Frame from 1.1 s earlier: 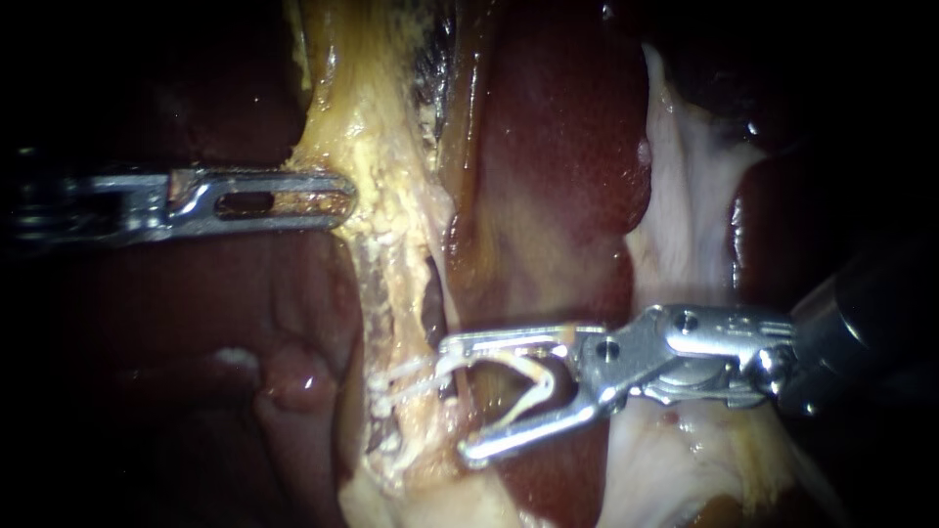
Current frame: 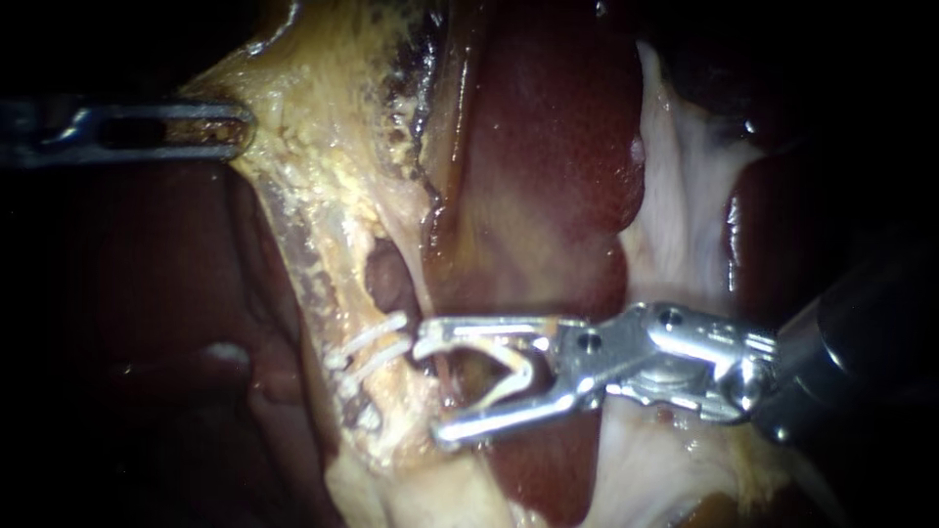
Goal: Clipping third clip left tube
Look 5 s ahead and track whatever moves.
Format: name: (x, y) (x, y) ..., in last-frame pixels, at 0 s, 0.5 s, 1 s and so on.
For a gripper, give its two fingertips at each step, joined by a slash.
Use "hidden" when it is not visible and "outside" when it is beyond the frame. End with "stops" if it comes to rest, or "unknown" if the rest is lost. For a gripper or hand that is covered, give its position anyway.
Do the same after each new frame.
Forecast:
white surgical clip: (477, 378) (443, 345) (409, 312) (393, 314) (376, 317) (390, 323) (385, 311) (369, 319) (345, 339) (328, 335) (308, 316)
left gripper: (254, 126)/(251, 138) (249, 133)/(246, 145) (245, 141)/(242, 153) (244, 142)/(241, 154) (244, 142)/(241, 154) (243, 142)/(240, 154) (241, 140)/(238, 152) (241, 138)/(238, 150) (241, 136)/(238, 148) (242, 131)/(239, 142) (254, 136)/(251, 148)
right gripper: (418, 330)/(437, 436) (391, 304)/(401, 394) (365, 278)/(365, 353) (349, 282)/(346, 356) (336, 290)/(330, 357) (352, 294)/(347, 361) (345, 284)/(342, 350) (323, 294)/(329, 358) (292, 318)/(311, 378) (274, 318)/(290, 372) (257, 305)/(266, 340)

